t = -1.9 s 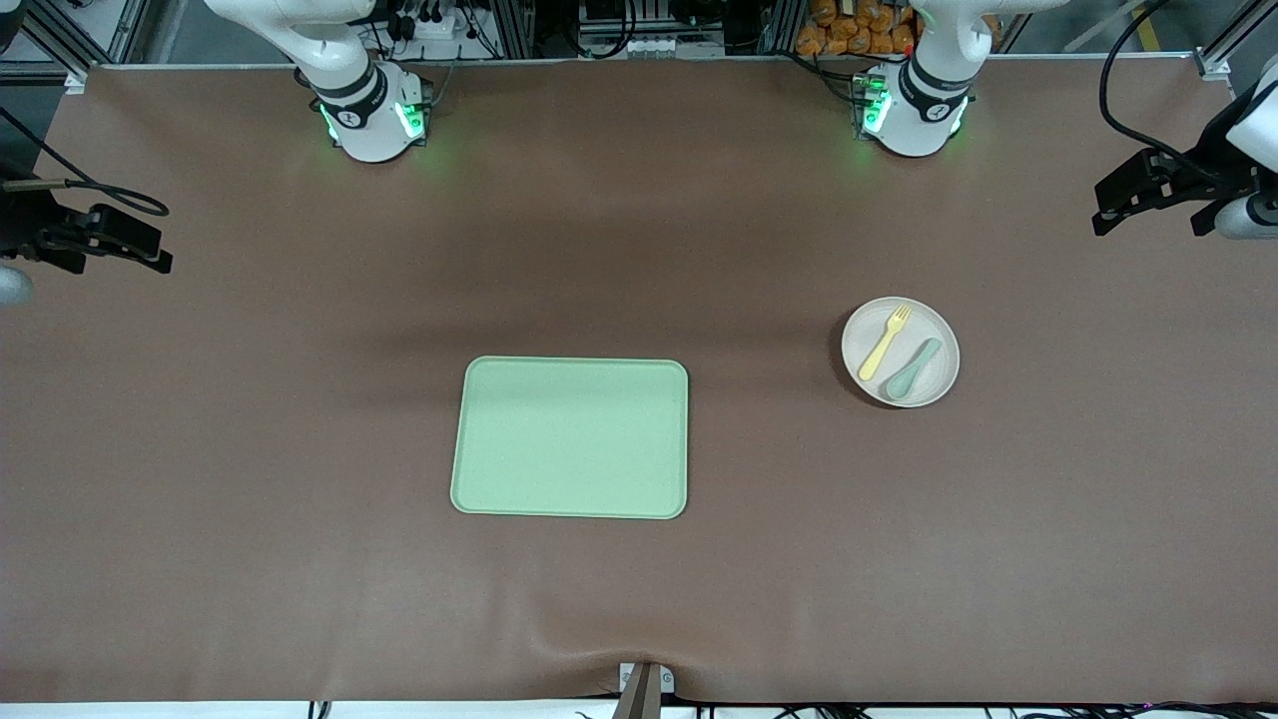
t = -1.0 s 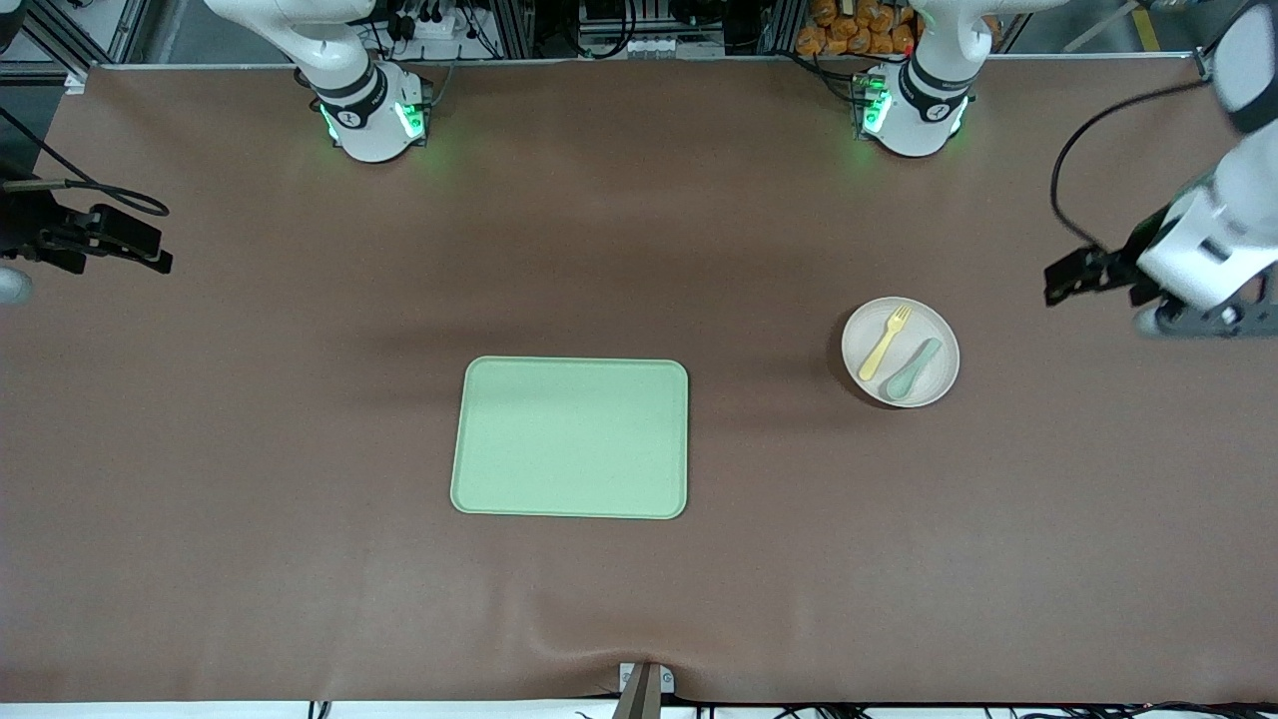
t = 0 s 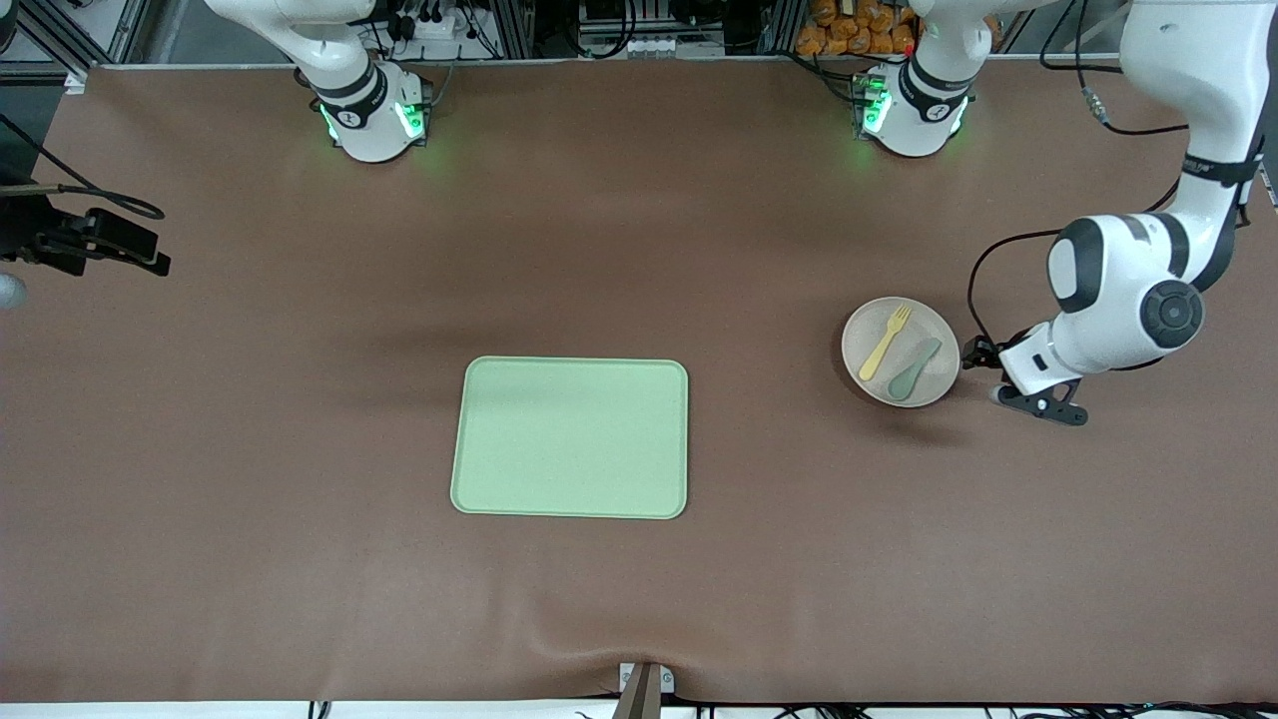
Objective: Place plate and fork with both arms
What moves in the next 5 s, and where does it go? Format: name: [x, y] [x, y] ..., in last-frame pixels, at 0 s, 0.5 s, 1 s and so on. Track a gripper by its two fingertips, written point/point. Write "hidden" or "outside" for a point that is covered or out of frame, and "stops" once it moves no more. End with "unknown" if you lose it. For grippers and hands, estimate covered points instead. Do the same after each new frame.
round beige plate: [901, 352] [901, 352] [901, 352] [893, 359] [880, 371] [866, 384] [823, 400] [721, 422] [632, 435] [595, 434] [591, 433]
yellow fork: [883, 342] [883, 342] [883, 342] [876, 349] [863, 363] [850, 378] [807, 396] [705, 421] [620, 434] [583, 434] [579, 433]
pale green spoon: [913, 369] [913, 369] [913, 369] [907, 376] [897, 387] [886, 399] [846, 414] [745, 432] [658, 439] [619, 438] [615, 437]
robot's left gripper: [966, 364]/[1003, 375] [951, 369]/[976, 379] [942, 373]/[964, 381] [945, 376]/[951, 378] [946, 377]/[948, 378] [935, 392]/[937, 394] [886, 410]/[889, 410] [784, 417]/[786, 417] [684, 417]/[687, 416] [645, 416]/[648, 415] [639, 416]/[644, 415]
robot's right gripper: [87, 268]/[165, 267] [88, 270]/[165, 270] [90, 271]/[166, 271] [98, 272]/[173, 272] [104, 276]/[179, 277] [112, 279]/[184, 279] [127, 282]/[193, 280] [169, 311]/[238, 305] [240, 363]/[307, 359] [316, 409]/[378, 408] [400, 440]/[460, 438]

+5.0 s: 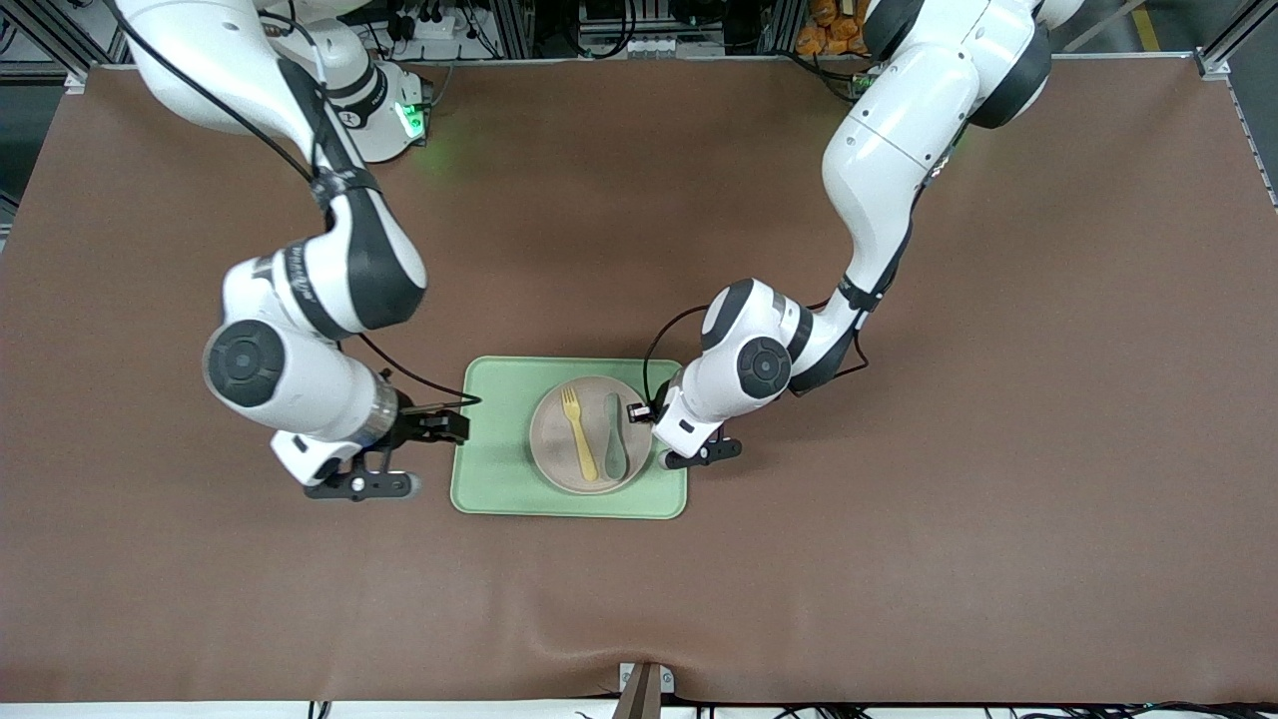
yellow fork: [579, 433] [579, 433] [579, 433] [579, 433] [579, 433] [579, 434] [579, 434] [579, 435] [544, 447] [499, 462] [487, 453]
robot's left gripper: [639, 416]/[644, 415] [639, 430]/[678, 424] [762, 412]/[826, 402] [919, 327]/[993, 310] [1020, 292]/[1099, 286] [1043, 278]/[1123, 270] stops
robot's right gripper: [400, 440]/[460, 438] [454, 452]/[508, 447] [514, 447]/[563, 437] [535, 448]/[570, 440] [549, 444]/[578, 437] [554, 441]/[580, 435] [567, 439]/[585, 435] [571, 440]/[580, 438] [563, 444]/[572, 443] [496, 466]/[505, 465] [484, 451]/[493, 451]

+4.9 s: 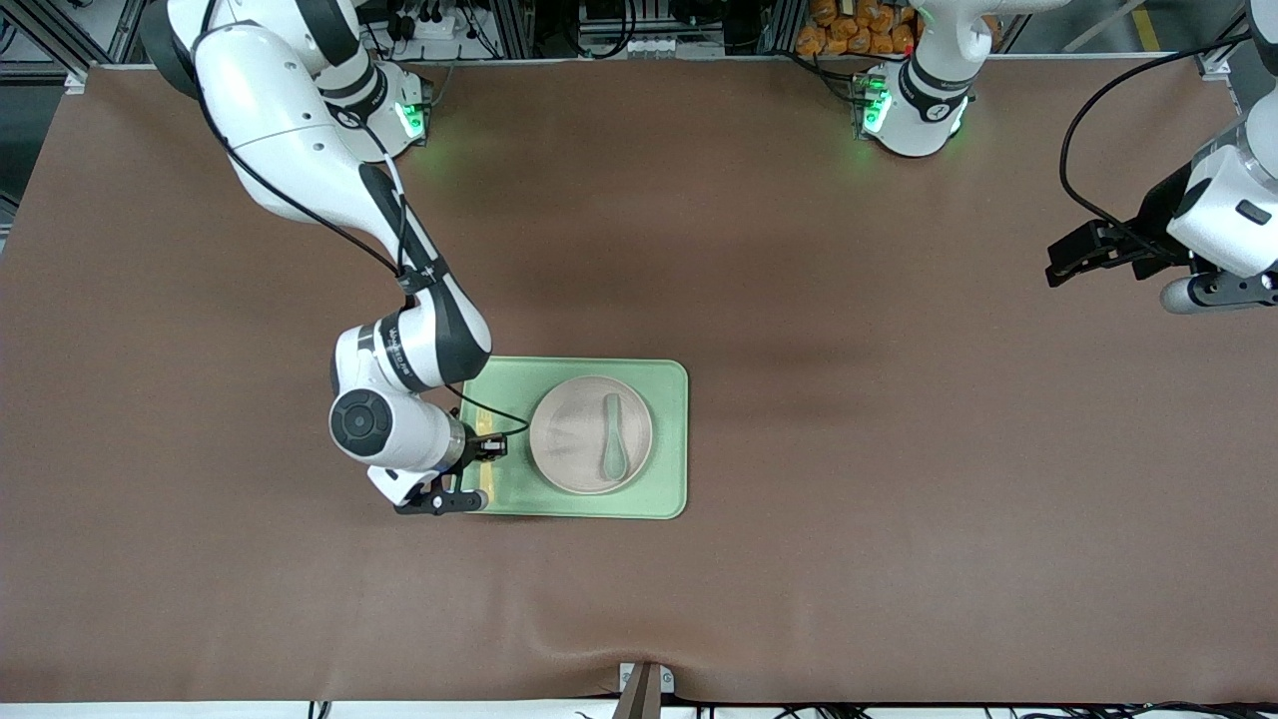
robot's right gripper: [481, 455]/[490, 454] [491, 442]/[503, 441] [451, 440]/[504, 439] [329, 455]/[386, 458] [219, 406]/[282, 410] [158, 321]/[226, 324] [139, 283]/[212, 289] [132, 283]/[209, 289] [111, 285]/[190, 293] stops

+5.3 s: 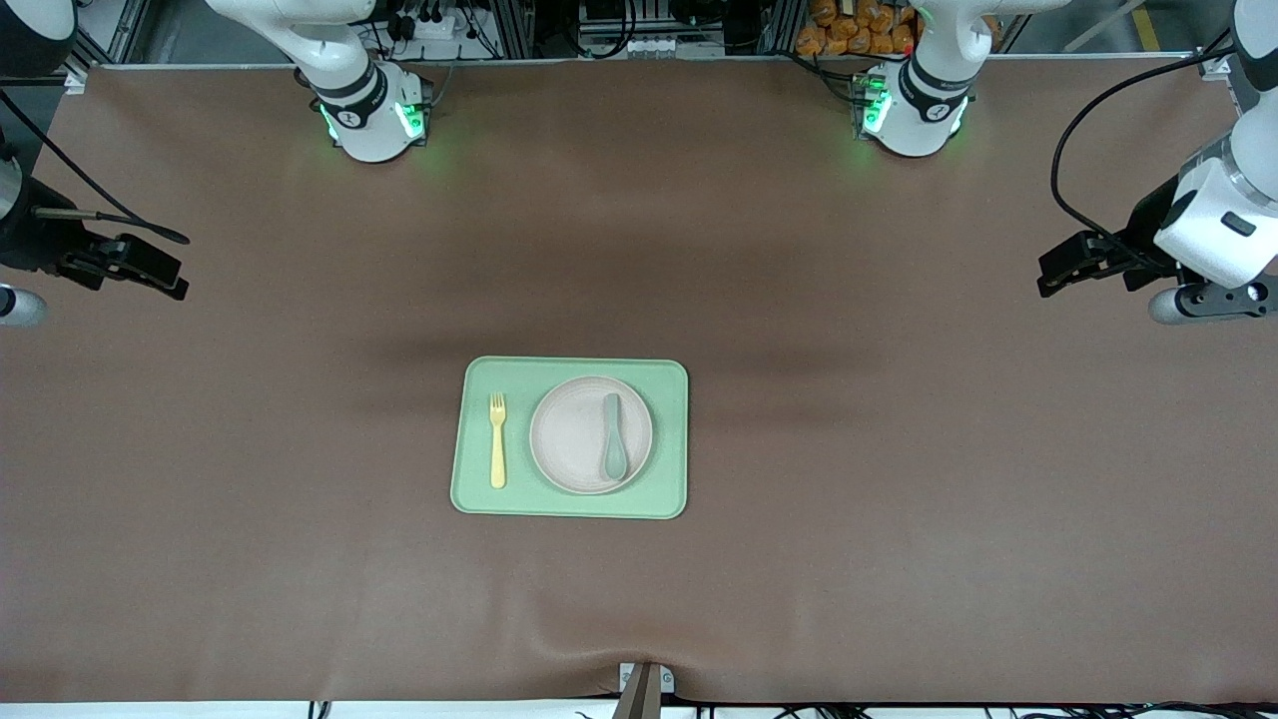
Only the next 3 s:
robot's left gripper: [1044, 290]/[1122, 284] [1044, 290]/[1122, 283] [1053, 285]/[1133, 280] [1075, 257]/[1159, 252] [1087, 254]/[1173, 249] stops

